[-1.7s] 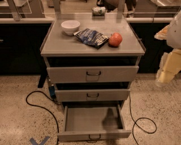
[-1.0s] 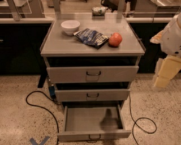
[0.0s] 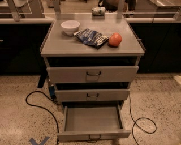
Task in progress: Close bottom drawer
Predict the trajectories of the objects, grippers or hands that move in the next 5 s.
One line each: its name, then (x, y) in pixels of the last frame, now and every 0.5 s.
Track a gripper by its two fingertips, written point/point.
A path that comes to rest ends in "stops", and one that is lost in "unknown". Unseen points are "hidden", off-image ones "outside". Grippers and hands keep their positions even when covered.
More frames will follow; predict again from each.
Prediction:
robot gripper: (174, 77)/(180, 140) outside outside outside outside (170, 109)/(156, 144) (161, 110)/(150, 144) (151, 113)/(143, 144) (149, 112)/(140, 144) (151, 107)/(140, 140) (152, 106)/(141, 137)

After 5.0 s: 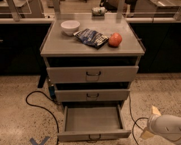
robot gripper: (152, 106)/(141, 137) (151, 106)/(142, 138) (149, 108)/(143, 141) (145, 108)/(139, 140) (137, 111)/(131, 140) (130, 114)/(124, 141) (128, 116)/(122, 143) (124, 120)/(118, 144) (122, 124)/(116, 144) (121, 128)/(116, 144) (122, 134)/(118, 144)

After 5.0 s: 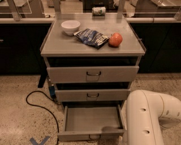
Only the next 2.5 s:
gray drawer with black handle: (94, 123) (94, 123) (93, 121) (93, 116) (93, 111) (93, 110)
robot gripper: (122, 134)/(118, 144) (121, 134)/(117, 144) (121, 132)/(116, 144) (121, 127)/(115, 144) (120, 123)/(114, 144) (118, 119)/(112, 138)

